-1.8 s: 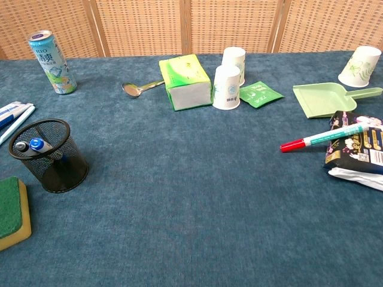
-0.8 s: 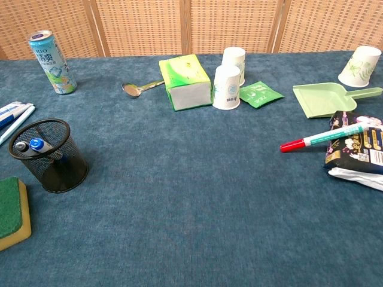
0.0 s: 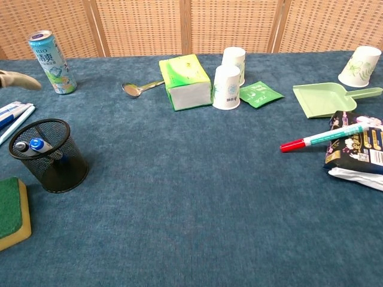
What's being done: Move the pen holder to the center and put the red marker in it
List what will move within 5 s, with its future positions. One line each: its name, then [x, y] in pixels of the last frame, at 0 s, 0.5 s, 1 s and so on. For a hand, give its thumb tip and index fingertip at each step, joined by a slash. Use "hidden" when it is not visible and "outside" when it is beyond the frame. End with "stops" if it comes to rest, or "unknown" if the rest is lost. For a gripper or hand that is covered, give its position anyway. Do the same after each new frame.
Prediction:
black mesh pen holder: [50, 156] [50, 156] [52, 149] [70, 120] [122, 81] [167, 83] [186, 95] [194, 107] [196, 112] stops
left robot hand: [0, 152]/[40, 87] [25, 173]/[72, 105] [35, 167]/[73, 114] [59, 138]/[89, 95] [112, 95]/[136, 57] [162, 95]/[179, 60] [185, 106]/[198, 71] [194, 115]/[210, 74] [173, 101]/[198, 46] [77, 82]/[109, 12] outside

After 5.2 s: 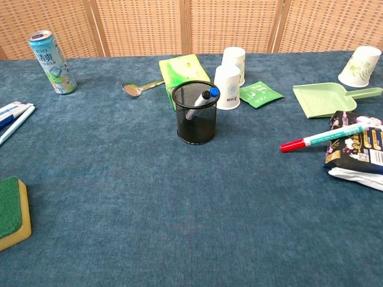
red-capped marker: [324, 138] [324, 138] [324, 138] [324, 138] [324, 138] [324, 138] [323, 136] [323, 135] [326, 128] [315, 91] [271, 53]
right robot hand: outside outside [312, 141]/[295, 98] [299, 143]/[286, 107] [291, 138]/[282, 113] [297, 140]/[290, 119] [309, 144]/[303, 125] [315, 144]/[315, 131] [319, 136]/[321, 124] [311, 101]/[312, 85] [272, 63]/[272, 45]

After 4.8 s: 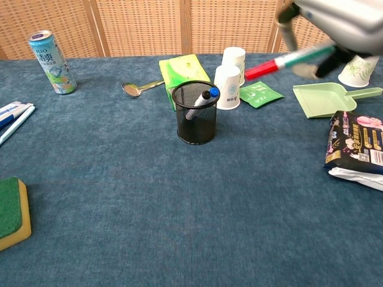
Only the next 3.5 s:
red-capped marker: [295, 59] [236, 45] [232, 59] [221, 75] [193, 96] stops
right robot hand: [294, 69]/[294, 50] [239, 54]/[238, 36] [234, 66]/[233, 50] [231, 77]/[227, 61] [242, 68]/[228, 47] [289, 18]/[284, 0] [357, 2]/[356, 0] outside

